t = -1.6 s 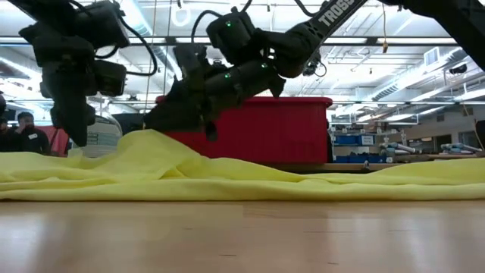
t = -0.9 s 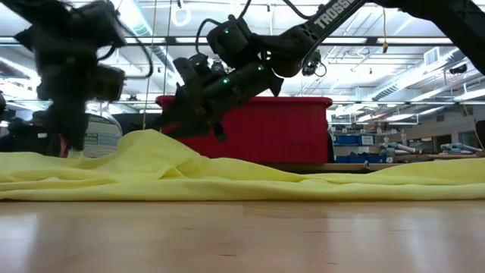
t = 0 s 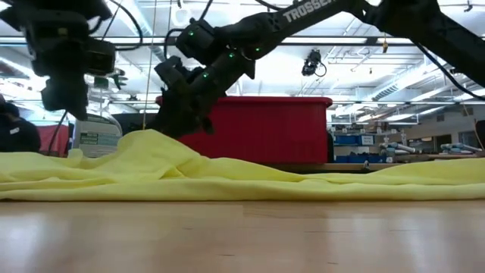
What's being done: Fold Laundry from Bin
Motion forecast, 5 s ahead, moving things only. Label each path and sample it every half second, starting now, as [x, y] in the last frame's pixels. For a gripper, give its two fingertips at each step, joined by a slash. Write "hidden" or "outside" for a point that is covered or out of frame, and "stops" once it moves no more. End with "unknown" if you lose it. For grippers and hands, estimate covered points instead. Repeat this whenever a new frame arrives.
yellow shirt: [227, 177] [227, 177] [227, 177] [227, 177] [227, 178] [227, 178] [227, 178] [226, 177] [224, 177] [212, 170] [193, 158]
robot's left gripper: [83, 119]/[84, 107] [70, 140]/[69, 129] [46, 146]/[45, 135] [35, 146]/[33, 134] [26, 145]/[25, 130] [16, 158]/[13, 147] [17, 169]/[15, 160] [33, 141]/[33, 141] [32, 141]/[32, 141] [44, 129]/[44, 129] [66, 51]/[66, 51]
robot's right gripper: [148, 126]/[158, 135] [128, 129]/[136, 141] [115, 116]/[121, 127] [118, 135]/[124, 141] [127, 146]/[130, 148] [129, 148]/[135, 152] [132, 150]/[138, 155] [126, 147]/[132, 152] [132, 155]/[136, 157] [147, 116]/[147, 116] [176, 94]/[176, 94]

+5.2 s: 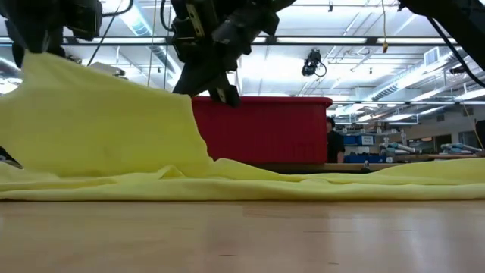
yellow shirt: [186, 154] [221, 174] [229, 177] [231, 177] [235, 179] [238, 180] [241, 180] [250, 181] [281, 187] [314, 196] [311, 196]
robot's left gripper: [35, 53]/[35, 53] [73, 127]/[73, 127] [97, 140]/[99, 139] [109, 121]/[112, 116] [29, 178]/[34, 175] [69, 144]/[75, 139] [116, 166]/[121, 163] [122, 192]/[124, 191] [153, 187]/[155, 186] [185, 173]/[187, 171] [147, 170]/[149, 168]
robot's right gripper: [178, 90]/[178, 90] [195, 149]/[195, 149] [198, 161]/[201, 163] [199, 152]/[208, 161] [196, 160]/[203, 168] [217, 145]/[221, 151] [305, 171]/[307, 173] [373, 193]/[375, 193] [392, 198]/[393, 199] [384, 171]/[386, 173] [362, 177]/[363, 178]

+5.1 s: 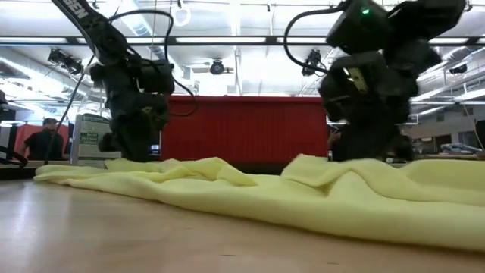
yellow shirt: [309, 196] [308, 192] [311, 197] [311, 197] [317, 199] [333, 202] [349, 206] [352, 207] [353, 207] stops
robot's left gripper: [140, 168]/[143, 166] [145, 168]/[148, 167] [161, 172]/[165, 171] [181, 146]/[185, 143] [164, 172]/[168, 170] [168, 199]/[170, 199] [185, 184]/[186, 183] [172, 170]/[174, 169] [184, 71]/[184, 71] [326, 74]/[327, 74] outside
robot's right gripper: [348, 168]/[349, 170] [368, 176]/[369, 177] [471, 179]/[472, 180] [401, 141]/[401, 142] [346, 193]/[346, 194] [397, 195]/[397, 196] [341, 184]/[341, 185] [382, 186]/[382, 187] [389, 155]/[388, 156] outside outside

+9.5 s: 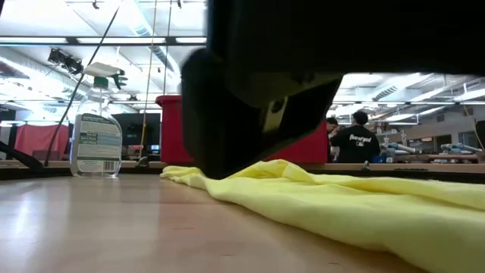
yellow shirt: [356, 206] [356, 206] [356, 206] [356, 206] [356, 206] [356, 206] [356, 206] [356, 207] [357, 211] [347, 212] [331, 209]
robot's left gripper: outside outside outside outside outside outside outside [427, 192]/outside [294, 237]/[319, 241] [252, 227]/[264, 233] [229, 189]/[237, 192]
robot's right gripper: outside outside outside outside outside outside outside outside outside [393, 198]/[381, 197] [375, 184]/[366, 185]

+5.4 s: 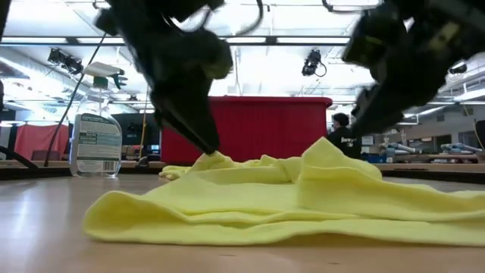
yellow shirt: [292, 202] [292, 202] [292, 202] [293, 206] [291, 212] [288, 215] [283, 215] [278, 215] [267, 191] [256, 161] [246, 136]
robot's left gripper: [214, 154]/[219, 150] [174, 154]/[157, 149] [163, 209]/[142, 208] [152, 231]/[143, 230] [138, 225]/[137, 225] [143, 225]/[143, 225] [139, 223]/[139, 223] [130, 200]/[130, 200] [69, 139]/[69, 139] [67, 221]/[67, 221] outside
robot's right gripper: [355, 124]/[347, 136] [313, 121]/[309, 136] [310, 134]/[308, 144] [330, 154]/[328, 158] [383, 126]/[377, 137] [336, 149]/[330, 174] [381, 138]/[380, 141] [479, 79]/[428, 133] outside outside outside

